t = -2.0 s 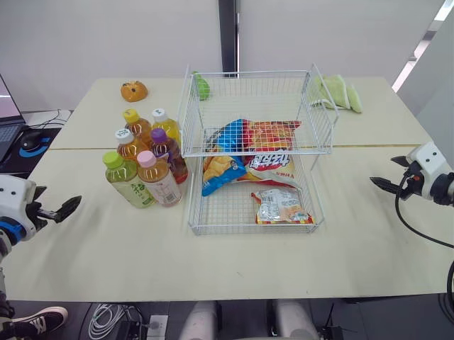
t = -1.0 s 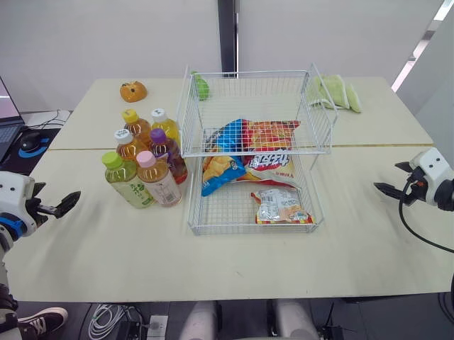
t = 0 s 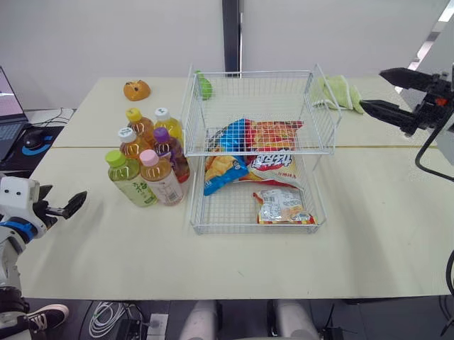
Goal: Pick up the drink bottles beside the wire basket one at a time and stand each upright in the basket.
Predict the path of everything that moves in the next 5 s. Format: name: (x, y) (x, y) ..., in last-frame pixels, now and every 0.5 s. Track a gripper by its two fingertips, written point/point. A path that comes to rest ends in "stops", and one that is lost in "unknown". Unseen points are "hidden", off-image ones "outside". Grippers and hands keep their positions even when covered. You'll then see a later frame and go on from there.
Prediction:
left gripper: (52, 186)/(87, 191) (65, 184)/(97, 190) (65, 188)/(97, 193) (63, 183)/(96, 188) (64, 177)/(96, 181) (39, 153)/(74, 162) (68, 166)/(103, 178) (90, 148)/(126, 158) (105, 144)/(139, 153) (114, 147)/(136, 151) (111, 146)/(130, 150)
right gripper: (379, 73)/(360, 103) (316, 75)/(309, 120) (283, 91)/(282, 141) (291, 106)/(288, 153) (297, 118)/(293, 164) (291, 114)/(288, 161) (281, 113)/(281, 159) (278, 114)/(279, 160) (280, 111)/(280, 159) stops

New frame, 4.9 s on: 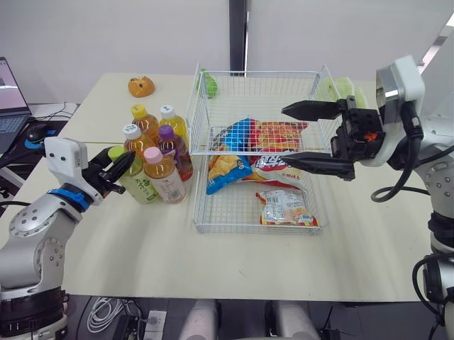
green tea bottle with green cap: (135, 177) (115, 174) (77, 155) (122, 101) (168, 46) (239, 38) (283, 54) (297, 62) (294, 66) (288, 67) (286, 67)
orange drink bottle with white cap: (145, 153) (143, 152) (140, 153) (138, 152) (136, 152) (135, 152) (135, 152) (135, 152) (135, 152) hidden (133, 153)
iced tea bottle with yellow cap: (151, 131) (149, 130) (146, 130) (144, 130) (143, 129) (142, 129) (142, 129) (142, 129) (142, 129) hidden (138, 130)
peach tea bottle with pink cap: (166, 177) (164, 177) (162, 177) (161, 177) (159, 177) (159, 176) hidden hidden hidden hidden (155, 178)
left gripper: (116, 147)/(135, 151) (90, 139)/(113, 145) (50, 106)/(75, 119) outside outside (255, 0)/(277, 0) (285, 3)/(306, 16) (299, 9)/(320, 26) (302, 5)/(331, 29) (243, 0)/(277, 6) (119, 23)/(157, 23)
right gripper: (282, 110)/(281, 159) (280, 112)/(280, 160) (275, 112)/(276, 161) (302, 100)/(293, 146) (328, 88)/(310, 131) (351, 79)/(324, 120) (358, 82)/(329, 121) (361, 86)/(332, 123) (360, 88)/(332, 124) (347, 81)/(322, 122) (307, 79)/(293, 127)

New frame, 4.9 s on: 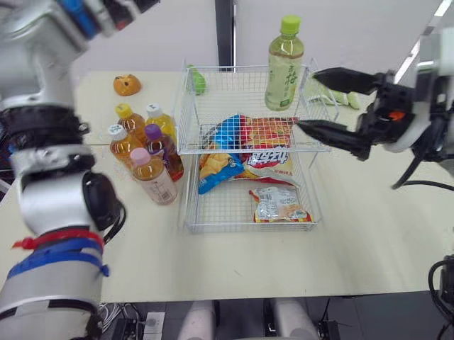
green tea bottle with green cap: (284, 67) (291, 68) (295, 69) (295, 69) (289, 69) (288, 69) stops
orange drink bottle with white cap: (131, 154) (138, 152) (142, 151) (142, 151) (138, 151) (137, 152) (136, 152) (110, 159) (76, 103) (109, 43) (181, 35)
iced tea bottle with yellow cap: (136, 130) (144, 129) (148, 129) (148, 129) (144, 129) (143, 130) (143, 130) (141, 130) stops
peach tea bottle with pink cap: (154, 178) (160, 176) (164, 175) (164, 175) (160, 176) (159, 176) (159, 176) (158, 176) stops
left gripper: (131, 0)/(169, 0) (71, 117)/(109, 117) (40, 187)/(79, 185) (65, 155)/(104, 156) (95, 126)/(130, 133) (110, 121)/(143, 129) (120, 123)/(141, 127) (84, 126)/(107, 128) (39, 46)/(65, 51) outside (204, 0)/(226, 0)
right gripper: (312, 75)/(296, 123) (288, 92)/(281, 140) (271, 102)/(269, 149) (267, 100)/(265, 147) (271, 99)/(267, 146) (276, 96)/(269, 144) (279, 96)/(270, 143) (278, 96)/(270, 142) (278, 90)/(269, 137) (290, 84)/(277, 129) (315, 79)/(294, 122)

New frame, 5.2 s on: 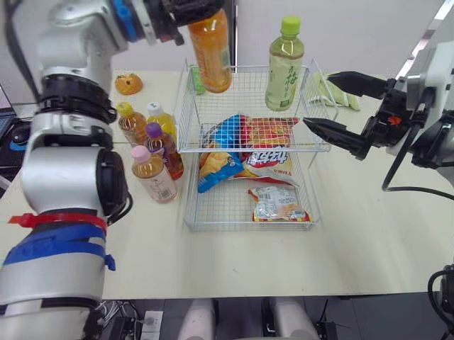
orange drink bottle with white cap: (209, 44) (235, 59) (248, 66) (247, 67) (245, 68) (250, 69) (256, 70) (255, 70) (253, 69) stops
iced tea bottle with yellow cap: (138, 129) hidden hidden hidden (136, 130) (140, 129) (148, 128) (146, 128) (144, 128) stops
left gripper: (204, 0)/(226, 0) (231, 6)/(253, 21) (246, 12)/(269, 27) (230, 0)/(260, 20) (133, 20)/(170, 25) (52, 115)/(90, 119) (49, 168)/(88, 165) (73, 139)/(110, 139) (102, 112)/(132, 114) (113, 108)/(137, 110) (124, 104)/(142, 106)
right gripper: (327, 77)/(303, 119) (331, 82)/(305, 123) (328, 86)/(303, 127) (324, 85)/(299, 127) (301, 81)/(283, 125) (273, 88)/(262, 133) (261, 88)/(253, 135) (262, 91)/(254, 138) (267, 91)/(257, 137) (271, 89)/(259, 136) (275, 87)/(261, 134)

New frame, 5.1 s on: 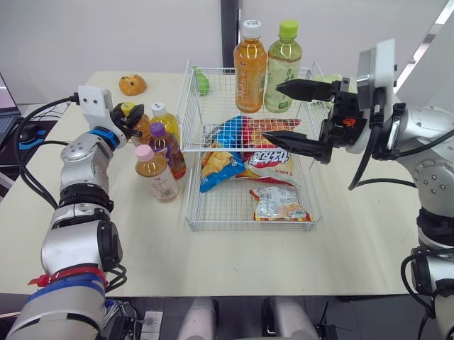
green tea bottle with green cap: (283, 69) (280, 68) (282, 68) (284, 68) (281, 67) (277, 66) (277, 66) (279, 66) (277, 66) (274, 66) (273, 67)
orange drink bottle with white cap: (250, 69) (247, 68) (248, 68) (250, 68) (248, 67) (244, 67) (244, 67) (245, 67) (244, 67) (241, 67) (241, 69)
iced tea bottle with yellow cap: (140, 129) (117, 127) (84, 106) (105, 59) (161, 24) (193, 39) (207, 62) (210, 63) (212, 65) (207, 66) (208, 67)
left gripper: (126, 103)/(143, 105) (97, 94)/(118, 98) (55, 58)/(81, 67) outside outside (173, 4)/(198, 9) (196, 11)/(219, 25) (196, 10)/(221, 25) (192, 6)/(219, 24) (92, 32)/(127, 38) (51, 75)/(88, 84)
right gripper: (276, 87)/(262, 134) (275, 91)/(262, 137) (271, 88)/(258, 134) (273, 84)/(258, 130) (285, 84)/(267, 127) (297, 85)/(276, 127) (301, 86)/(278, 127) (302, 86)/(279, 127) (302, 86)/(279, 127) (284, 86)/(271, 132) (267, 95)/(262, 145)

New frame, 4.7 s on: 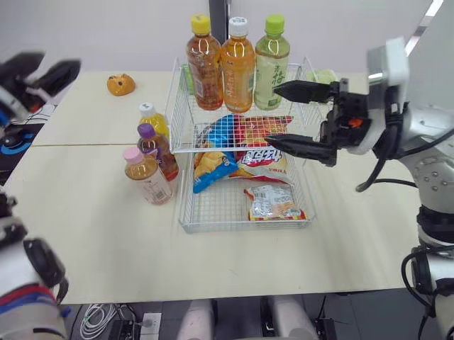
green tea bottle with green cap: (271, 66) (275, 68) (279, 69) (282, 71) (278, 69) stops
orange drink bottle with white cap: (238, 68) (242, 69) (246, 70) (250, 72) (245, 71) stops
iced tea bottle with yellow cap: (205, 66) (210, 67) (214, 68) (219, 69) (214, 69) stops
peach tea bottle with pink cap: (148, 178) (151, 177) (155, 175) (159, 174) (155, 176) (155, 176) (156, 176) (142, 163) (107, 131) (135, 80) (216, 70)
left gripper: (44, 53)/(80, 62) (56, 89)/(93, 99) (67, 125)/(106, 137) (79, 161)/(119, 174) (121, 148)/(156, 159) (135, 144)/(169, 157) (140, 144)/(165, 152) (127, 124)/(149, 132) (87, 74)/(114, 90) (111, 22)/(140, 29) (216, 17)/(232, 27)
right gripper: (273, 90)/(265, 139) (263, 99)/(260, 149) (252, 108)/(255, 160) (242, 117)/(250, 171) (245, 114)/(248, 165) (250, 110)/(249, 163) (251, 110)/(250, 163) (256, 110)/(254, 162) (266, 109)/(263, 159) (285, 101)/(277, 148) (307, 106)/(293, 149)

